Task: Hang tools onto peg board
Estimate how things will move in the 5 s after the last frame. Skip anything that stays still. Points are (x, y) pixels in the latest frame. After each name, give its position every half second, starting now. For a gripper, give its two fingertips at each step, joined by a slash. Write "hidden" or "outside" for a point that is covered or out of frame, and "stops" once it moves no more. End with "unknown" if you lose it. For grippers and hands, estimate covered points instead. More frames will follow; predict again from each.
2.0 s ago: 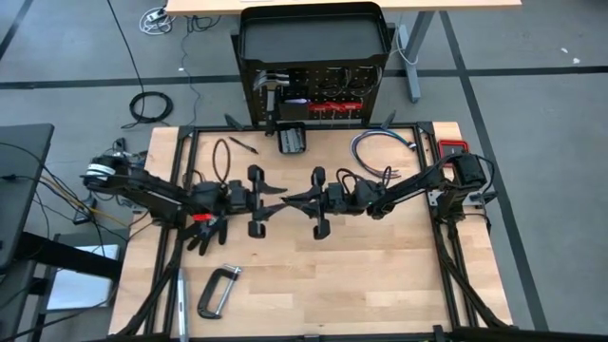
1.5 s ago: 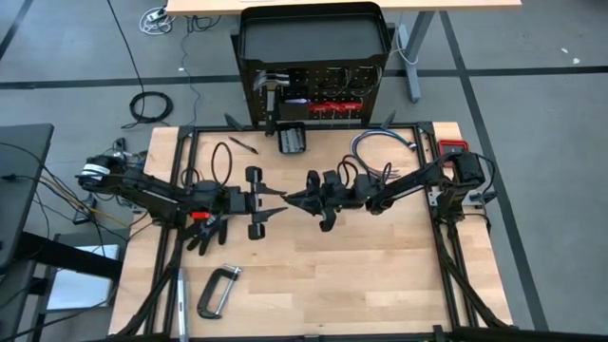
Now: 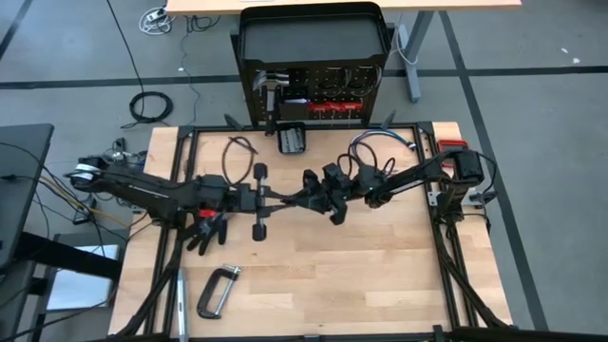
thin red and black tool: (292, 202) (289, 170) hidden hidden hidden hidden (297, 101) stops
black pen: (243, 145) (243, 145) (243, 145) (243, 145) (243, 145) (243, 145) (243, 145) (243, 145) hidden hidden (263, 156)
robot's left gripper: (295, 197)/(295, 201) (281, 169)/(282, 172) (293, 128)/(294, 131) (294, 89)/(296, 92) (295, 93)/(297, 95) (294, 94)/(298, 100) (277, 126)/(282, 136) (263, 164)/(269, 170) (244, 156)/(254, 158) (243, 144)/(254, 144) (259, 170)/(268, 174)
robot's right gripper: (296, 205)/(292, 200) (306, 177)/(303, 170) (321, 178)/(326, 172) (322, 187)/(327, 182) stops

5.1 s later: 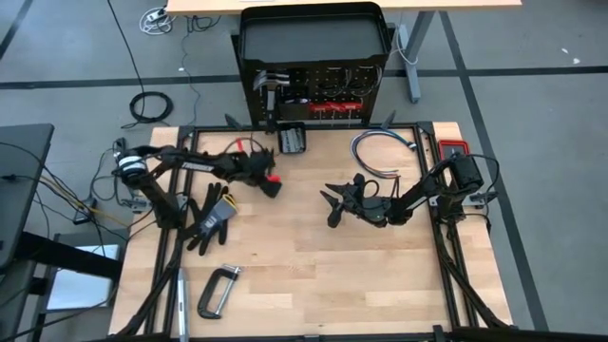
black pen: (263, 156) (276, 161) (276, 161) (276, 166) (278, 169) (283, 159) (288, 149) (294, 125) (299, 102) stops
robot's left gripper: (262, 178)/(270, 183) (265, 172)/(273, 180) (271, 156)/(274, 167) (278, 162)/(280, 172) (279, 193)/(279, 197) (290, 214)/(290, 215) (306, 184)/(306, 185) (301, 118)/(301, 120) (302, 102)/(303, 103) (304, 90)/(306, 93) (304, 90)/(306, 93)

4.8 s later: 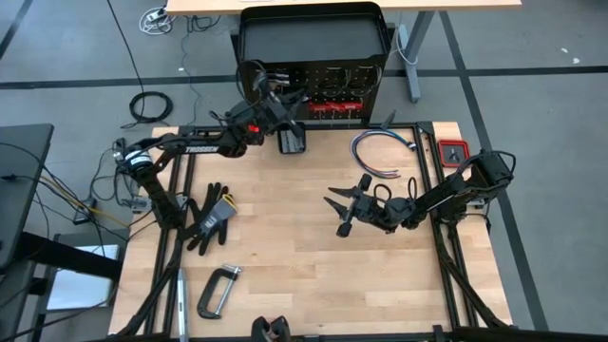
black C-clamp: (218, 292) (218, 292) (218, 292) (218, 292) (218, 292) (215, 293) (212, 294) (212, 294) (212, 294) (233, 279) (263, 276)
robot's left gripper: (303, 90)/(306, 93) (306, 95)/(309, 99) (300, 94)/(306, 103) (280, 186)/(279, 196) (242, 250)/(245, 256) (229, 291)/(234, 296) (230, 298)/(235, 304) (213, 290)/(218, 296) (215, 291)/(221, 297) (229, 282)/(231, 283) (266, 276)/(266, 279)
robot's right gripper: (324, 197)/(328, 188) (324, 197)/(328, 188) (325, 197)/(328, 188) (324, 192)/(329, 183) (323, 210)/(327, 200) (326, 252)/(328, 236) (336, 262)/(338, 247) (335, 260)/(338, 245) (333, 255)/(336, 240) (330, 256)/(333, 241) (314, 258)/(315, 241)

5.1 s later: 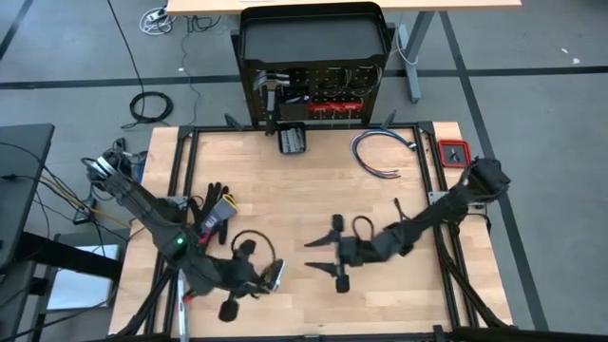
black C-clamp: (271, 276) (276, 287) (280, 290) (284, 287) (289, 282) (295, 243) (298, 99) (354, 15) (356, 11) (353, 15) (353, 19)
robot's left gripper: (271, 285)/(270, 287) (278, 295)/(276, 298) (278, 295)/(276, 297) (282, 288)/(280, 291) (282, 281)/(280, 285) (253, 230)/(252, 238) (253, 227)/(253, 235) (258, 219)/(259, 227) (261, 195)/(263, 201) (262, 177)/(265, 184) (262, 186)/(264, 193)
robot's right gripper: (307, 261)/(306, 244) (289, 286)/(281, 269) (288, 288)/(285, 282) (292, 295)/(286, 285) (290, 291)/(287, 286) (290, 252)/(288, 246) (291, 107)/(294, 101) (346, 12)/(350, 8) (351, 3)/outside (346, 21)/(356, 12) (349, 26)/(361, 18)

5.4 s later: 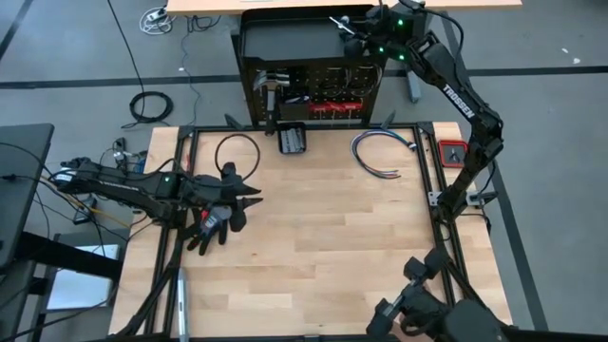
black C-clamp: (353, 23) (359, 28) (365, 29) (361, 29) (355, 34) stops
robot's left gripper: (261, 192)/(262, 198) (259, 199)/(260, 205) (260, 199)/(261, 205) (262, 206)/(262, 212) (258, 210)/(259, 217) (231, 228)/(232, 234) (199, 250)/(201, 255) (209, 296)/(213, 299) (190, 323)/(195, 328) (180, 314)/(188, 318) (170, 319)/(179, 323)
robot's right gripper: (339, 36)/(351, 27) (349, 43)/(361, 32) (350, 44)/(363, 35) (350, 37)/(365, 30) (346, 42)/(363, 28) (343, 43)/(357, 33) (313, 96)/(321, 80) (299, 145)/(302, 126) (302, 188)/(302, 169) (305, 195)/(304, 176) (309, 200)/(307, 183)

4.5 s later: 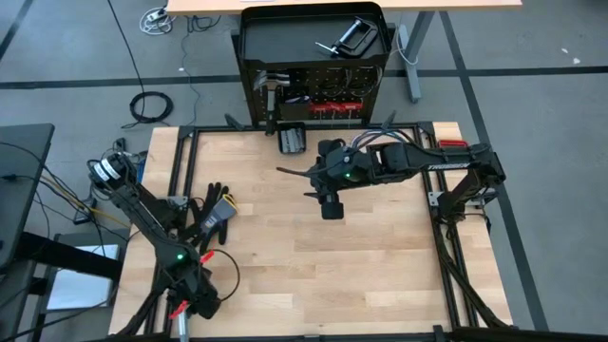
silver spirit level: (181, 305) (181, 305) (181, 305) (181, 305) (189, 304) (218, 280) (235, 220) (257, 131) (277, 60) (289, 62) (298, 68)
robot's left gripper: (180, 314)/(188, 318) (170, 319)/(179, 323) (174, 317)/(182, 321) (175, 305)/(183, 309) (190, 296)/(196, 301) (225, 277)/(226, 280) (235, 208)/(237, 211) (256, 101)/(259, 103) (283, 52)/(285, 54) (298, 54)/(300, 55) (300, 58)/(301, 59)
robot's right gripper: (305, 195)/(304, 176) (309, 200)/(307, 183) (316, 207)/(314, 191) (316, 207)/(314, 191) (317, 208)/(314, 192) (319, 206)/(317, 190) (340, 177)/(343, 159) (334, 176)/(339, 159) (304, 156)/(312, 143) (309, 116)/(313, 120) (314, 105)/(319, 111)

